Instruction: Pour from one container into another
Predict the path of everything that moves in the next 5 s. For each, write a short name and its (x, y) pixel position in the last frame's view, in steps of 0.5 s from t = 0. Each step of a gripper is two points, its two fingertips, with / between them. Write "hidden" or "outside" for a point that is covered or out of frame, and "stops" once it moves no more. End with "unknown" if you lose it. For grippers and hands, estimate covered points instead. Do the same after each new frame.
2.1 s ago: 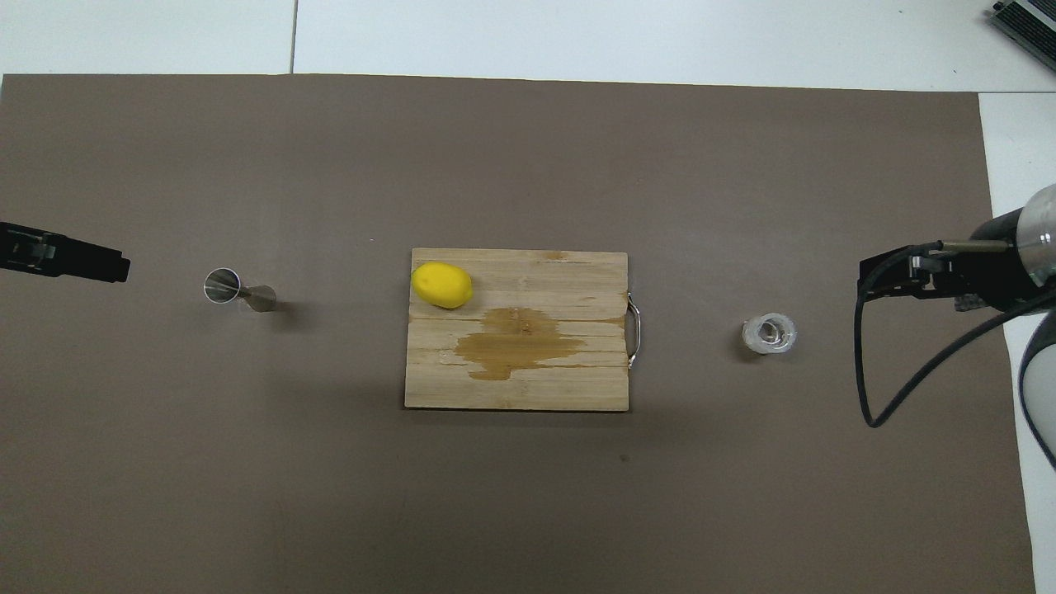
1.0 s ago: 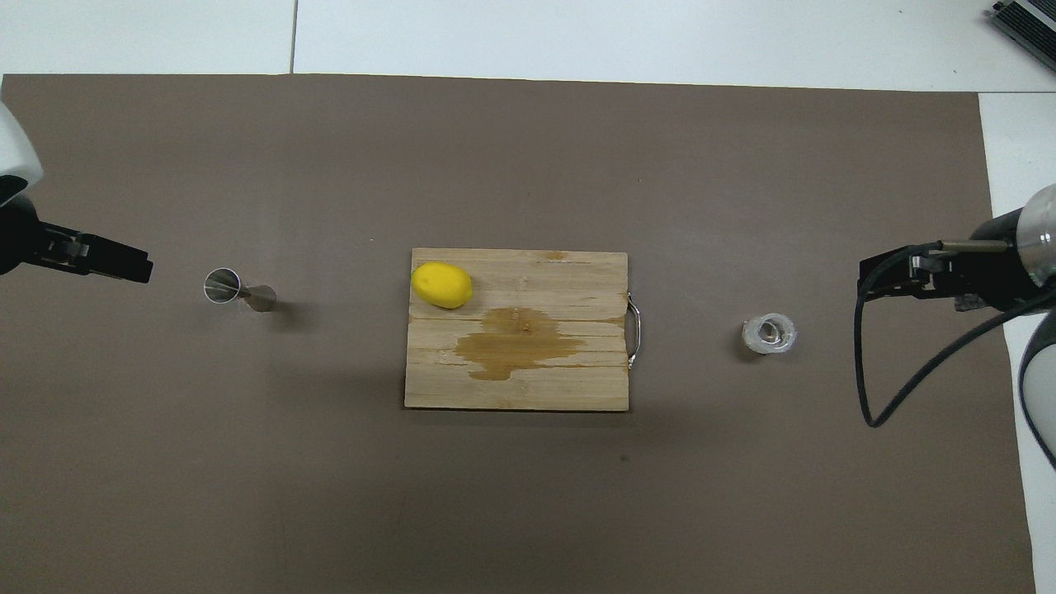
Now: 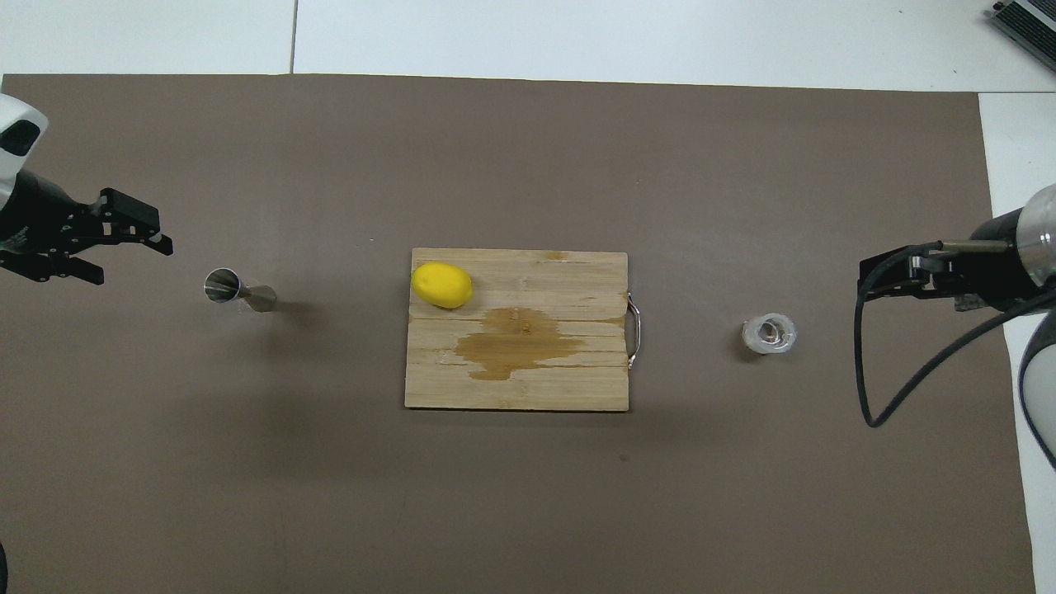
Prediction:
robot's left gripper: (167, 249)/(102, 277) (186, 248)/(143, 301) (193, 248)/(160, 308) (194, 255)/(172, 315) (203, 260)/(186, 320) (224, 263)/(209, 322) (226, 261)/(213, 320) (234, 265)/(220, 324) (239, 266)/(226, 325) (242, 268)/(231, 322) (244, 273)/(235, 318)

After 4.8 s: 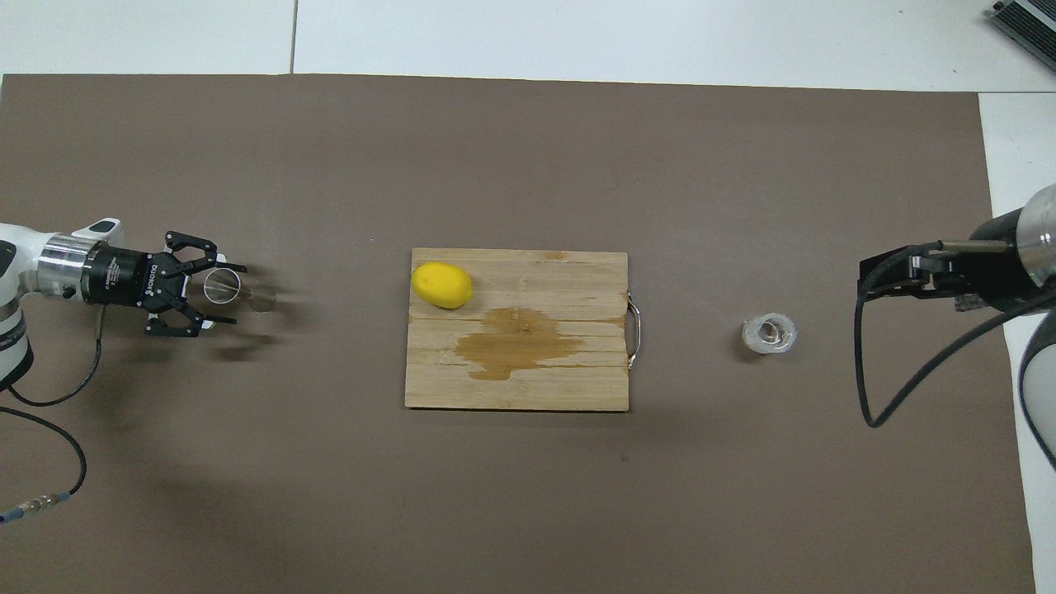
metal jigger: (239, 290) (239, 290) (239, 290) (238, 291) (238, 292) (238, 291) (239, 285) (244, 270) (264, 252) (305, 249) (365, 253)
robot's left gripper: (244, 272)/(234, 319) (246, 276)/(237, 315) (246, 280)/(240, 312) (247, 281)/(242, 310) (247, 284)/(243, 308) (248, 284)/(244, 304) (248, 278)/(245, 299) (257, 263)/(255, 284) (278, 244)/(275, 265) (315, 238)/(313, 261) (375, 245)/(374, 268)

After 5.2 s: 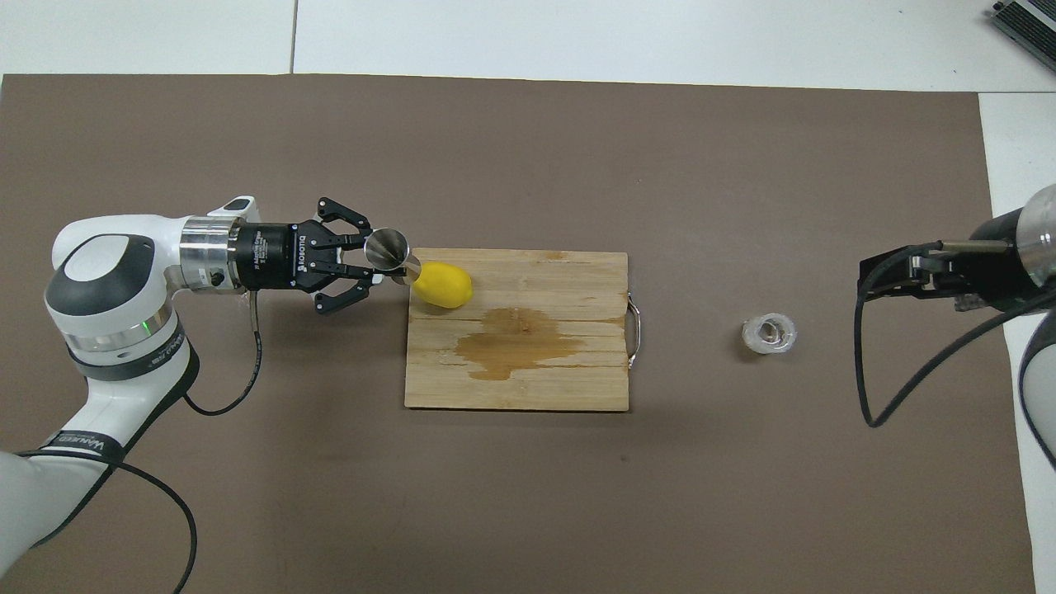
metal jigger: (393, 256) (441, 281) (474, 301) (496, 316) (507, 325) (510, 332) stops
robot's left gripper: (403, 245)/(403, 268) (451, 266)/(452, 289) (484, 288)/(487, 310) (502, 302)/(507, 323) (513, 312)/(519, 333) (513, 317)/(519, 337) (519, 324)/(525, 344) stops

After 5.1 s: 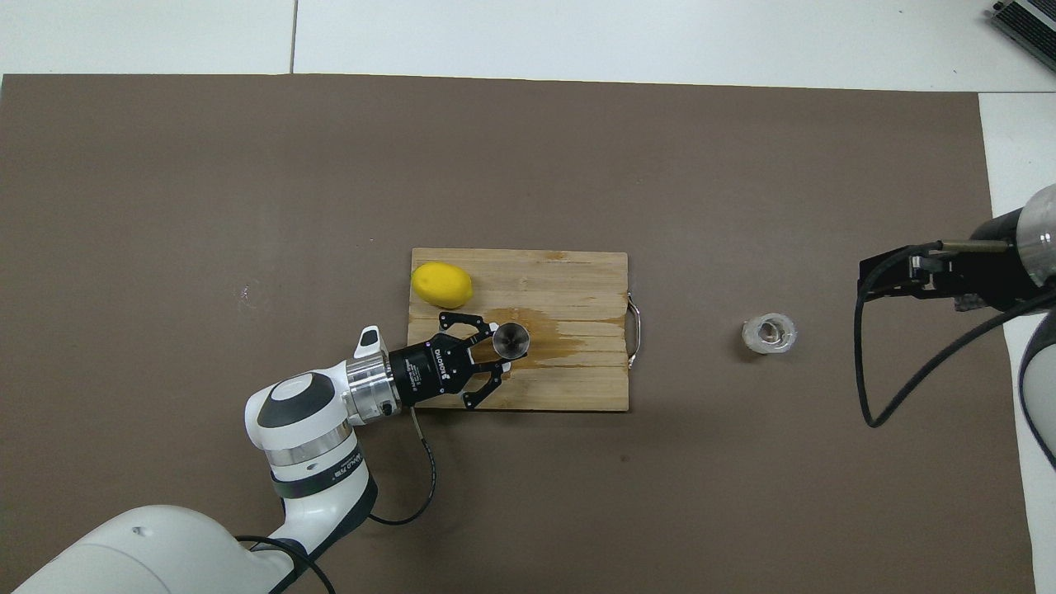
robot's left gripper: (515, 325)/(523, 349) (502, 310)/(520, 366) (493, 303)/(513, 361) (464, 297)/(479, 357) (419, 283)/(426, 348) (360, 275)/(357, 339) (331, 261)/(316, 324) (275, 237)/(241, 295) (226, 206)/(172, 252) (152, 200)/(84, 220) (105, 228)/(20, 226)
robot's right gripper: (957, 299)/(865, 291) (957, 299)/(865, 291) (957, 299)/(865, 291) (957, 299)/(865, 291) (957, 299)/(865, 291) (1011, 308)/(919, 291) (1015, 297)/(926, 301) (956, 278)/(889, 316) (895, 275)/(852, 330) (830, 276)/(809, 334) (803, 292)/(791, 349)

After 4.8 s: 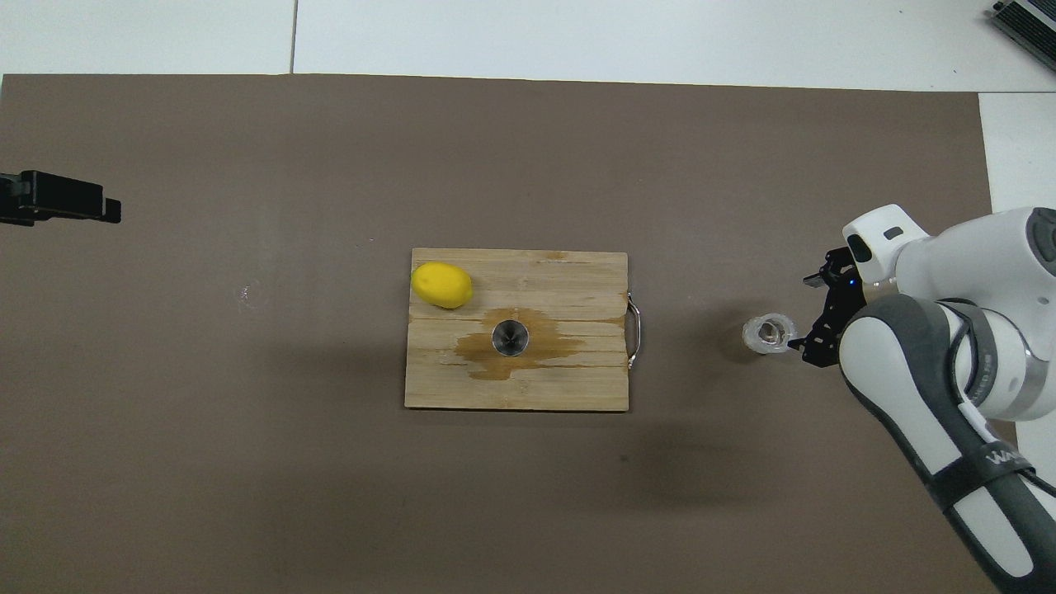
small clear glass: (769, 333) (769, 333) (769, 333) (769, 333) (769, 333) (765, 330) (754, 326) (731, 314) (693, 299) (646, 295) (608, 305)
robot's left gripper: (113, 212)/(31, 216) (130, 269)/(41, 256) (111, 286)/(20, 275) (122, 294)/(31, 288) (115, 289)/(22, 284) (126, 284)/(35, 279) stops
robot's right gripper: (809, 284)/(795, 342) (794, 299)/(785, 356) (786, 306)/(780, 362) (773, 306)/(766, 361) (768, 308)/(762, 363) (764, 314)/(760, 351) (750, 315)/(747, 346) (737, 300)/(732, 332) (692, 285)/(684, 318) (646, 282)/(636, 317) (608, 291)/(597, 327)

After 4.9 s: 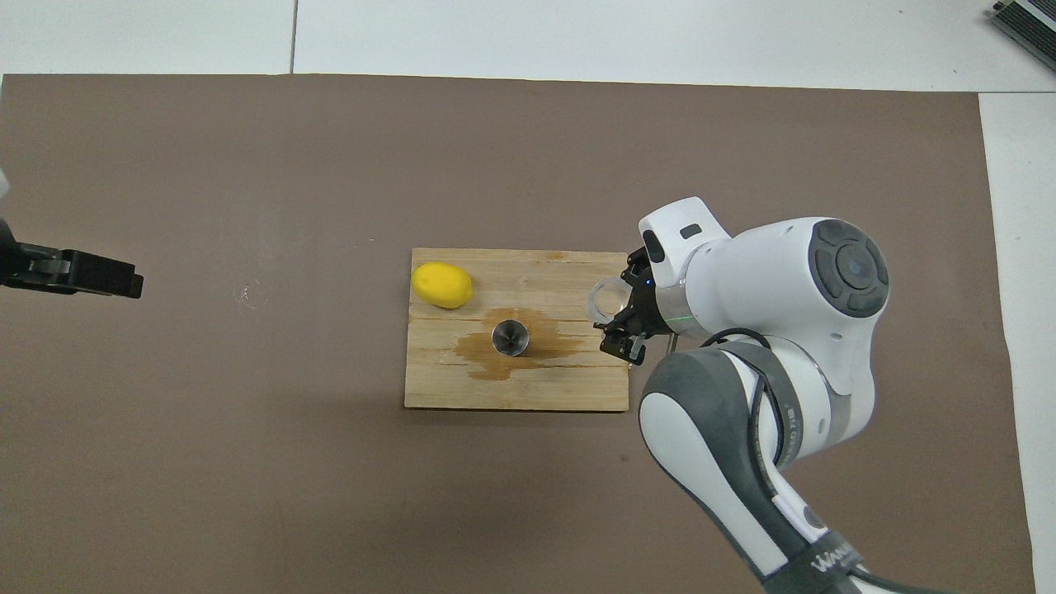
small clear glass: (612, 302) (586, 317) (574, 320) (567, 317) hidden hidden hidden (551, 314) stops
robot's right gripper: (612, 290)/(601, 326) (592, 304)/(582, 341) (584, 307)/(574, 344) (572, 300)/(563, 337) (573, 287)/(564, 323) (562, 290)/(555, 327) (556, 301)/(553, 337) stops

